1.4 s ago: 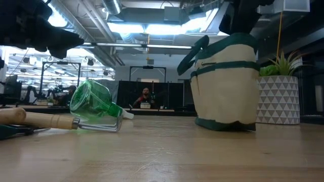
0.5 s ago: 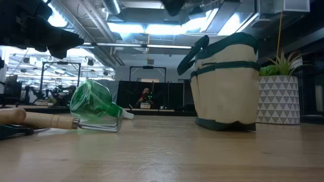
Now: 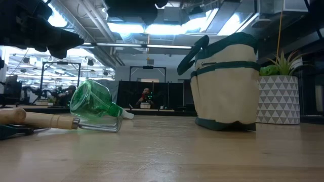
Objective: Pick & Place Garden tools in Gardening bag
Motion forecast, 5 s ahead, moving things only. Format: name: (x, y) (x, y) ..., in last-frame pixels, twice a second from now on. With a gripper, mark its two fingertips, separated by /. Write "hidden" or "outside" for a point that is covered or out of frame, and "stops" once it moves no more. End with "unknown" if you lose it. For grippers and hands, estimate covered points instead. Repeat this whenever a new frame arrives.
wooden-handled metal hand rake: (68, 121) (68, 121) (68, 121) (68, 121) (68, 121) (68, 121) (68, 121) (68, 121) (73, 120) (89, 64) hidden
robot's right gripper: outside/(109, 8) (105, 8)/(107, 17) (96, 22)/(97, 29) (83, 29)/(84, 37) (69, 41)/(75, 52) (58, 49)/(68, 60) (57, 84)/(68, 89) (49, 113)/(63, 112) (62, 117)/(65, 117) (95, 59)/(96, 62) outside/(150, 1)

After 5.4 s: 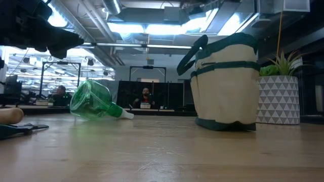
wooden-handled metal hand rake: hidden (228, 4) (229, 10) (204, 21) (194, 35) (188, 26) (195, 16) (212, 6) (213, 14) (213, 21) (218, 28)
robot's right gripper: outside (232, 3)/(231, 8) outside/(211, 3) (192, 21)/(194, 25) (182, 32)/(185, 35) (177, 24)/(180, 28) (179, 7)/(181, 13) outside (202, 6)/(202, 13) (202, 16)/(203, 23) (211, 29)/(212, 35)

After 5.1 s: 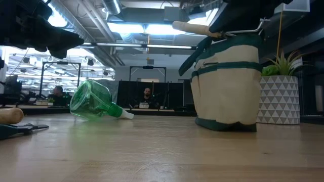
wooden-handled metal hand rake: (219, 30) (221, 24) (222, 27) (222, 29) (217, 30) (212, 35) hidden hidden hidden hidden hidden
robot's right gripper: (211, 28)/(212, 35) (214, 20)/(214, 27) (215, 9)/(215, 17) (213, 21)/(215, 27) (206, 25)/(209, 29) (204, 37)/(207, 41) (208, 40)/(215, 49) (202, 28)/(210, 41) outside/(197, 14) outside/(188, 2) outside

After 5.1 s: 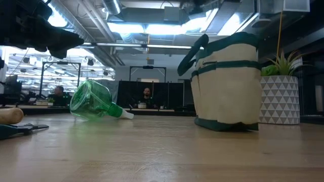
robot's right gripper: outside outside outside/(139, 1) outside/(140, 2) outside/(140, 2) outside/(139, 1) outside outside (230, 8)/(225, 15) (246, 36)/(242, 43) (248, 41)/(243, 47)

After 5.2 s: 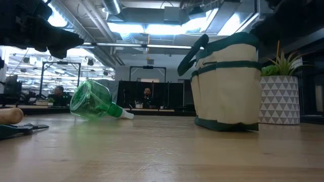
robot's left gripper: (82, 42)/(78, 39) (82, 42)/(78, 39) (82, 42)/(78, 39) (82, 42)/(78, 39) (82, 42)/(78, 39) (82, 42)/(78, 39) (82, 42)/(78, 39) (82, 42)/(78, 39) (82, 42)/(78, 39) (82, 42)/(78, 39) (83, 36)/(78, 30)
robot's right gripper: (251, 30)/(245, 36) (268, 28)/(258, 34) (261, 30)/(253, 33) (255, 43)/(247, 45) (255, 46)/(248, 48) (262, 27)/(252, 31) (263, 33)/(254, 38) (262, 39)/(254, 44) stops

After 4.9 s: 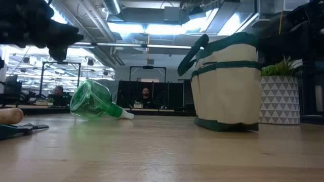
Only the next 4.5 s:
garden tool with rounded wooden handle: (10, 116) (10, 116) (10, 116) (10, 116) (10, 116) (10, 116) (10, 116) (13, 116) (17, 113) (23, 102)
robot's left gripper: (83, 37)/(78, 32) (80, 34)/(75, 25) (67, 30)/(59, 20) outside outside (17, 25)/outside outside outside outside (23, 96)/(12, 94)

